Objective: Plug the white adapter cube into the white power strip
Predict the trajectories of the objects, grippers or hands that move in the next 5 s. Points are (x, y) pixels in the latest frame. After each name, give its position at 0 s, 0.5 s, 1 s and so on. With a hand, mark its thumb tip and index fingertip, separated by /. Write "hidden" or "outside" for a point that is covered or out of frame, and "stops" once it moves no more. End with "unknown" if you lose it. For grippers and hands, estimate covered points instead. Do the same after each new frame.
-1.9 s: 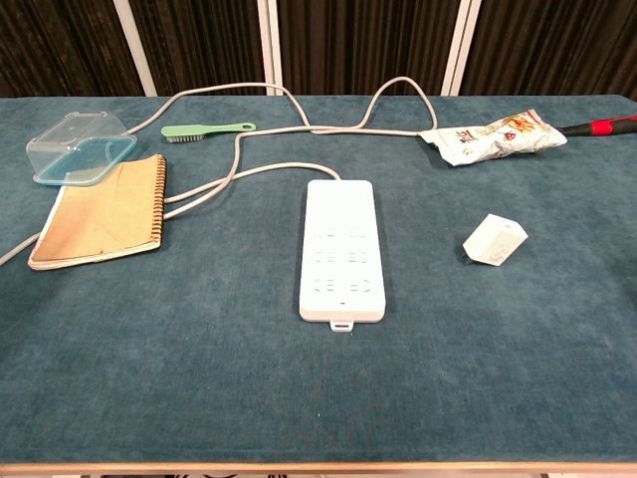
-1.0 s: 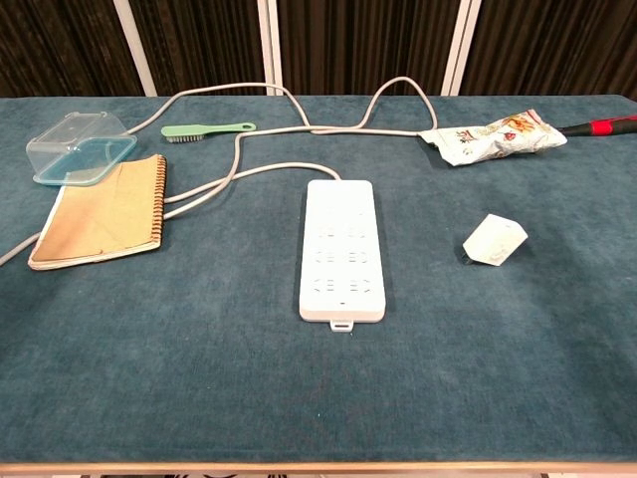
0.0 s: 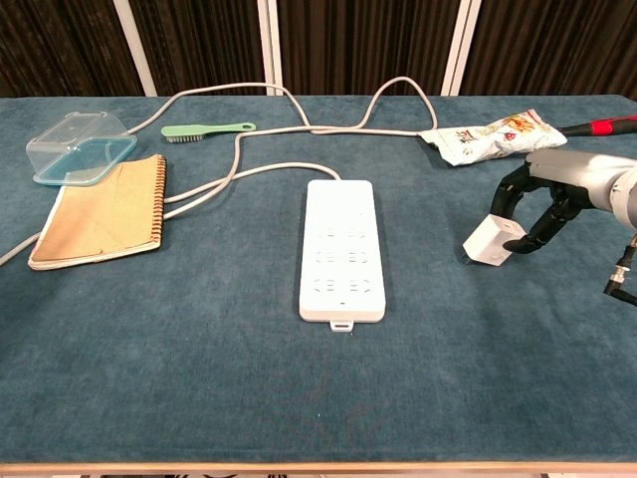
white adapter cube: (495, 240) (492, 235) (472, 206) (433, 186) (406, 184) (403, 192) (391, 200) (380, 207) (373, 210) stops
black and silver robot hand: (506, 246)/(495, 217) (504, 247)/(497, 215) (481, 215)/(478, 182) (441, 193)/(439, 161) (414, 191)/(412, 161) (408, 198)/(410, 170) (393, 206)/(400, 177) (382, 213)/(389, 184) (375, 216)/(382, 187) (371, 217)/(378, 189) (374, 221)/(379, 192)

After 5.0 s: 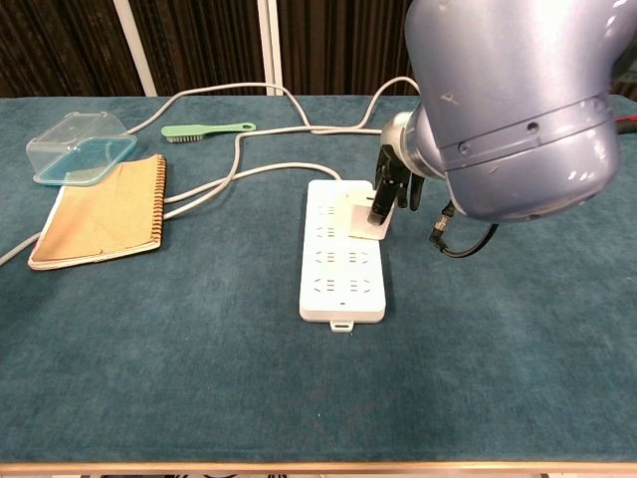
white adapter cube: (370, 214) (368, 215) (366, 215) (356, 220) stops
white power strip: (341, 252) (341, 252) (340, 253) (325, 257) stops
black and silver robot hand: (374, 221)/(379, 192) (371, 223)/(377, 193) (368, 227)/(374, 195) (357, 233)/(362, 199) (364, 236)/(362, 182) (375, 194)/(371, 153) (383, 109)/(384, 103) (356, 96)/(365, 108) (325, 113)/(333, 131) (314, 128)/(322, 148) (310, 145)/(317, 163)

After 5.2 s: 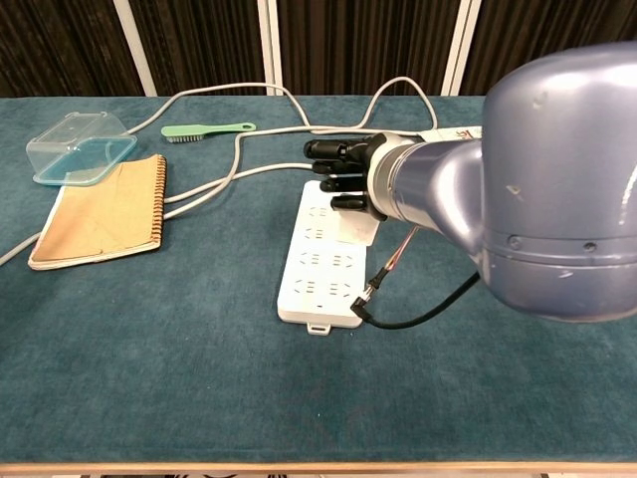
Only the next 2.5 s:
black and silver robot hand: (308, 149)/(315, 167) (302, 147)/(310, 165) (294, 149)/(303, 167) (287, 151)/(296, 169) (299, 101)/(294, 119) (508, 135)/(501, 54)

